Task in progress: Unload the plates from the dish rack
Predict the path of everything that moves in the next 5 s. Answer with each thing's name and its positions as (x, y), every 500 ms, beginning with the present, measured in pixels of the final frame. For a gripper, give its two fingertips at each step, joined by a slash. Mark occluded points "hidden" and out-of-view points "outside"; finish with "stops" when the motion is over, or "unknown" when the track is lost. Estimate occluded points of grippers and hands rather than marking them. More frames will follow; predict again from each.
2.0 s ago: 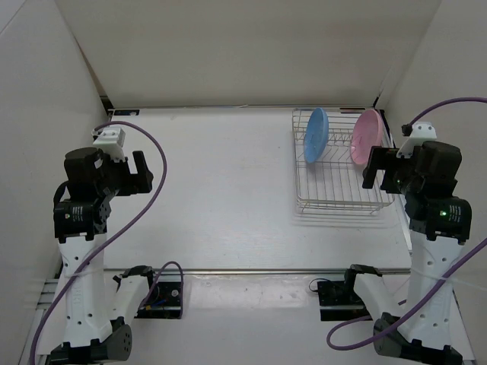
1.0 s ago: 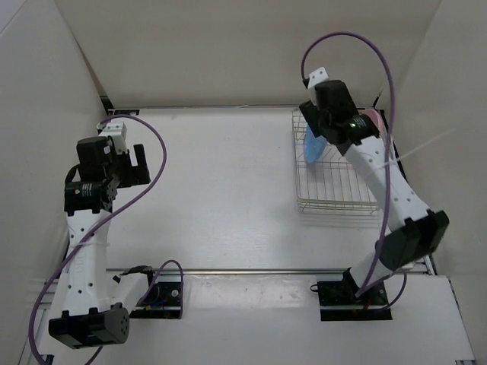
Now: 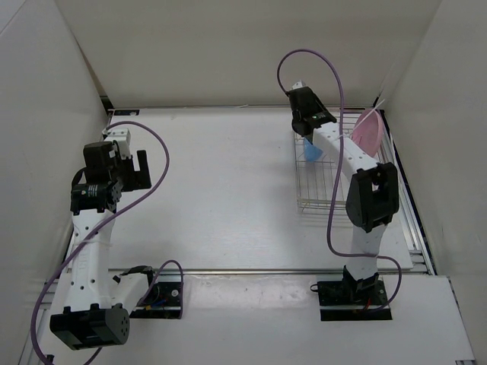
blue plate: (316, 135) (317, 135) (322, 128) (328, 107) (294, 140) (281, 157) (277, 160) (266, 162) (220, 166) (220, 179) (220, 179)
robot's left gripper: (119, 178)/(147, 176) (120, 178)/(148, 177) (120, 179)/(148, 177) (122, 174)/(150, 173) (199, 152)/(218, 161) (238, 156)/(252, 167) (247, 150)/(255, 157) (248, 153)/(248, 153) (193, 168)/(193, 168) (195, 182)/(200, 181) (171, 166)/(191, 164)
robot's right gripper: (326, 122)/(333, 116) (329, 118)/(329, 118) (335, 107)/(335, 107) (349, 85)/(349, 85) (319, 125)/(319, 125) (305, 135)/(305, 135) (302, 136)/(302, 136) (294, 143)/(313, 131) (329, 125)/(360, 120) (329, 127)/(360, 122) (353, 131)/(382, 121)

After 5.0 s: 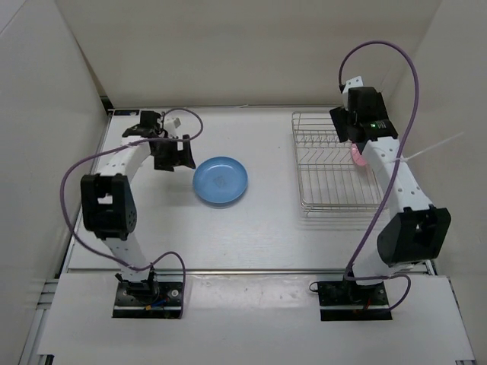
pink plate: (368, 138) (368, 138) (368, 137) (368, 136) (371, 130) (373, 109) (339, 125) (290, 167) (287, 169) (285, 168) (255, 168)
robot's left gripper: (175, 170)/(195, 167) (136, 160)/(162, 161) (133, 163)/(159, 164) (135, 164)/(161, 165) (134, 164)/(160, 165) (135, 164)/(160, 165) (185, 156)/(205, 164) (243, 167)/(259, 183) (247, 149)/(264, 163) (258, 157)/(258, 157) (218, 157)/(218, 157)
robot's right gripper: (351, 131)/(380, 122) (370, 125)/(394, 114) (375, 129)/(389, 122) (383, 126)/(385, 125) (386, 124)/(386, 124) (403, 88)/(403, 88) (347, 118)/(347, 118) (314, 145)/(314, 145) (312, 147)/(312, 147) (312, 148)/(312, 148) (320, 149)/(346, 137)

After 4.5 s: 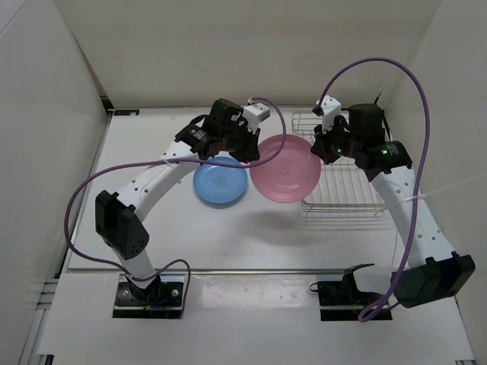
pink plate: (285, 168) (255, 168) (225, 169) (218, 168) (219, 170) (221, 176) (222, 177) stops
robot's left gripper: (258, 157)/(258, 157) (218, 157)/(218, 157) (194, 166)/(194, 166) (196, 172)/(196, 172) (197, 173)/(197, 173) (198, 178)/(199, 178) (199, 180)/(201, 179) (197, 180)/(204, 178) (196, 178)/(202, 177) (194, 176)/(201, 174) (186, 176)/(204, 172)
robot's right gripper: (312, 148)/(312, 148) (320, 149)/(346, 137) (325, 152)/(353, 141) (323, 152)/(350, 141) (323, 155)/(351, 144) stops

